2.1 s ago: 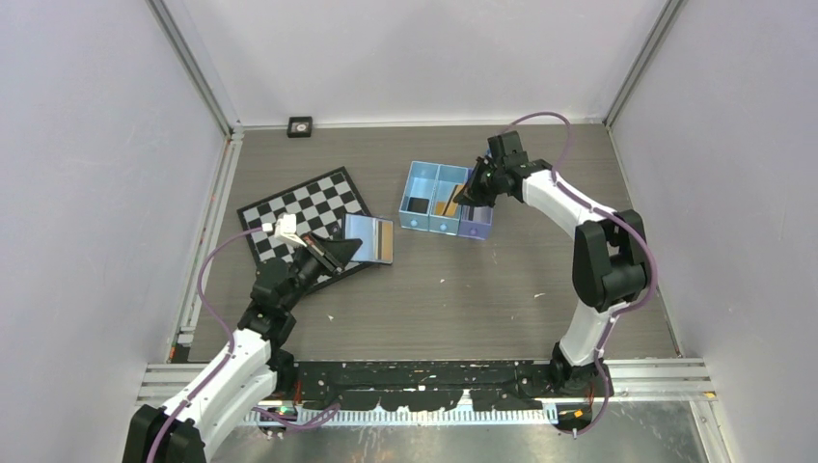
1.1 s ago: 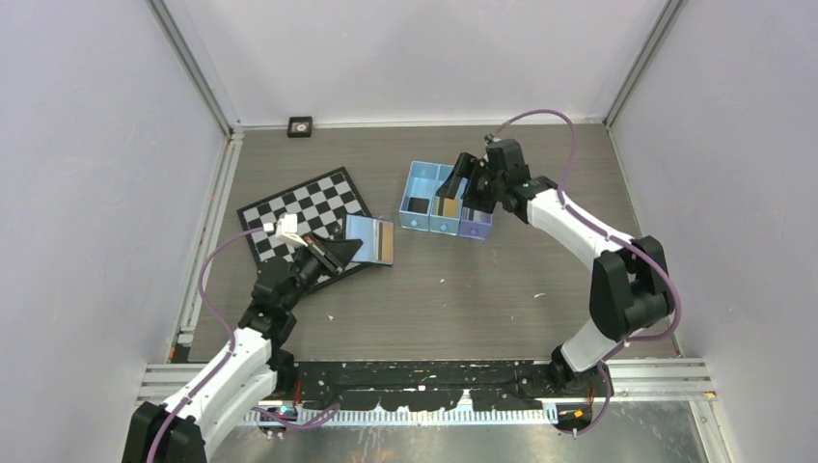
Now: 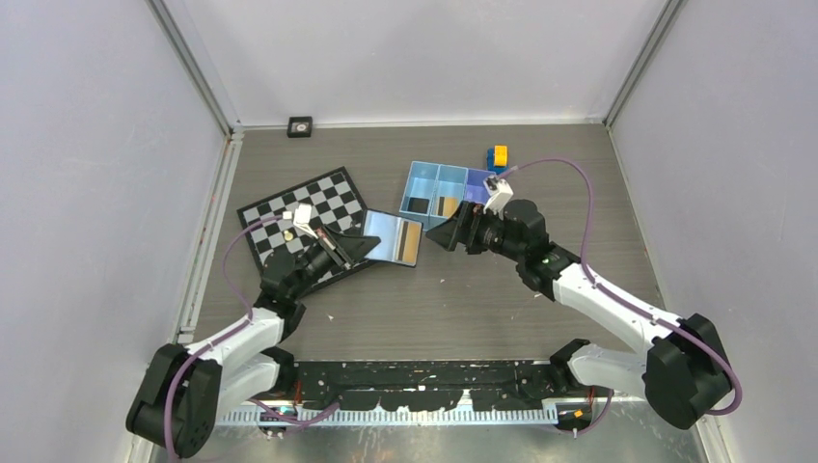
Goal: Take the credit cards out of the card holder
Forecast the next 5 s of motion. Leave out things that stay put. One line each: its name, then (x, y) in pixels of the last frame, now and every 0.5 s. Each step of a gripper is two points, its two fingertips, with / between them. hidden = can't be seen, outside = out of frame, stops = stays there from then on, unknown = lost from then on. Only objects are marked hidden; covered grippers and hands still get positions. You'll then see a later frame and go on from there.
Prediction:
black card holder with blue sleeves: (391, 238) (384, 237) (372, 239) (366, 238) (368, 240) (371, 243) (381, 240) (390, 238) (391, 238) (390, 241) (401, 243)
orange credit card: (408, 242) (401, 240) (390, 242) hidden hidden (387, 246) (399, 244) (408, 240) (410, 241) (409, 243) (418, 246)
robot's left gripper: (377, 237)/(377, 237) (370, 236)/(371, 236) (365, 240)/(366, 240) (357, 239)/(358, 239) (358, 242)/(360, 242) (360, 244)/(362, 244) (370, 241)/(371, 241) (376, 238)/(377, 238) (378, 236)/(378, 236) (368, 239)/(369, 239) (336, 243)/(353, 233)
robot's right gripper: (429, 233)/(450, 233) (409, 262)/(432, 249) (372, 276)/(387, 252) (362, 270)/(375, 245) (377, 274)/(394, 250) (395, 252)/(418, 233) (421, 225)/(444, 225) (415, 231)/(429, 231) (411, 234)/(412, 234) (410, 236)/(410, 236) (419, 240)/(420, 240)

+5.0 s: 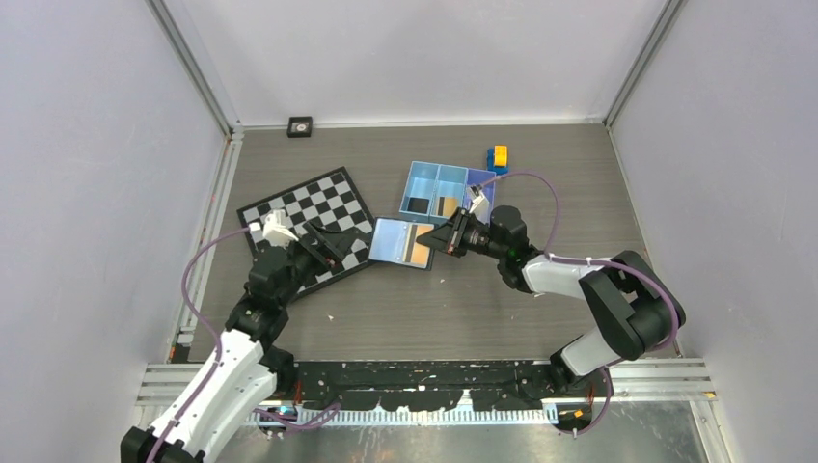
orange credit card: (418, 246) (419, 246) (417, 244) (416, 241) (412, 236) (406, 234) stops
robot's left gripper: (336, 244)/(354, 233) (372, 243)/(378, 242) (393, 245)/(396, 245) (401, 247)/(404, 246) (406, 239)/(406, 239) (395, 236)/(395, 236) (392, 236)/(393, 236) (391, 233)/(391, 233) (389, 235)/(389, 235) (387, 239)/(388, 239) (381, 236)/(381, 236)

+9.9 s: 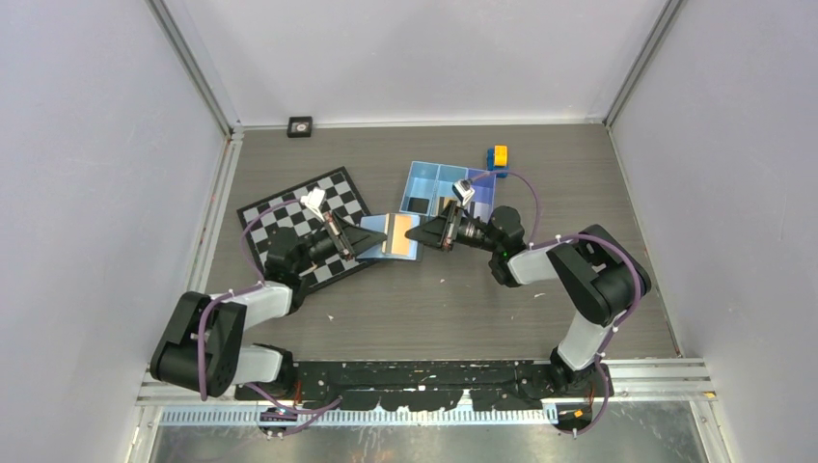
black card holder with blue sleeves: (389, 237) (391, 236) (394, 235) (397, 233) (405, 230) (417, 237) (421, 245) (424, 249) (424, 249) (428, 248) (429, 238)
orange credit card: (397, 234) (397, 233) (395, 232) (390, 228) (382, 225) (371, 222) (403, 209) (433, 191) (448, 202) stops
robot's left gripper: (386, 235)/(386, 235) (382, 234)/(382, 233) (390, 239)/(391, 237) (382, 232)/(382, 232) (375, 229)/(375, 229) (362, 229)/(363, 229) (395, 215)/(395, 215) (429, 190)/(429, 190) (444, 203)/(448, 201) (410, 192)/(425, 189) (394, 241)/(411, 238)
robot's right gripper: (406, 234)/(406, 235) (407, 232)/(407, 233) (407, 232)/(407, 233) (410, 229)/(411, 230) (424, 224)/(424, 225) (429, 229)/(429, 230) (432, 241)/(433, 242) (438, 246)/(439, 247) (438, 245)/(439, 247) (438, 244)/(439, 245) (434, 233)/(434, 233)

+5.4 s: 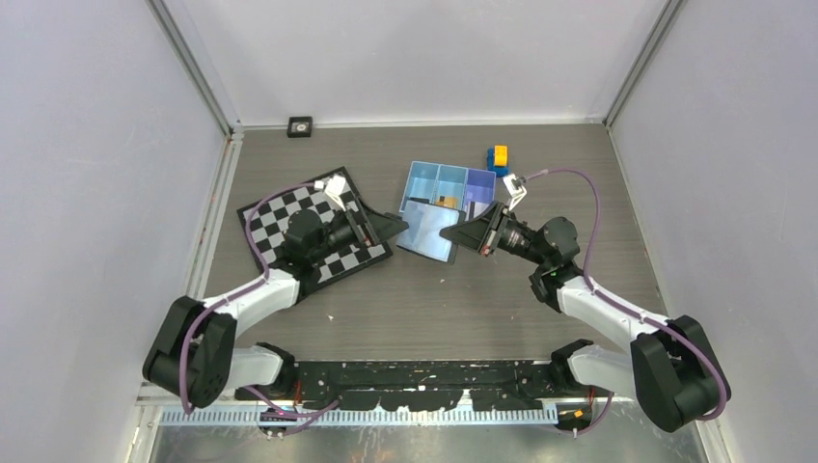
black card holder with blue sleeves: (429, 230) (429, 231) (426, 234) (427, 241) (430, 252) (442, 265) (451, 272) stops
robot's left gripper: (395, 227)/(406, 222) (408, 217)/(408, 215) (420, 230)/(421, 230) (429, 238)/(429, 238) (394, 221)/(396, 221) (386, 232)/(389, 231) stops
robot's right gripper: (441, 231)/(441, 231) (438, 232)/(438, 232) (436, 234)/(436, 235) (436, 228)/(436, 229) (439, 242)/(440, 243) (472, 267)/(475, 268) (450, 275)/(472, 270) (435, 280)/(453, 277) (429, 282)/(448, 279) (457, 260)/(457, 260) (461, 275)/(461, 275)

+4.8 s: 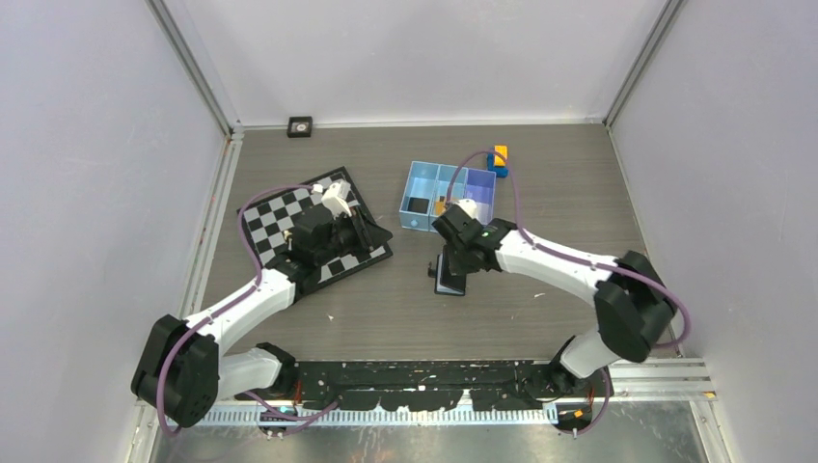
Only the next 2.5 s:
robot's left gripper: (387, 234)/(391, 233) (387, 234)/(391, 233) (360, 224)/(391, 226) (321, 221)/(358, 226) (295, 229)/(332, 231) (295, 224)/(329, 227)
robot's right gripper: (460, 267)/(460, 267) (466, 263)/(466, 263) (507, 224)/(535, 229) (539, 212)/(572, 222) (544, 217)/(573, 226) (544, 218)/(576, 229)

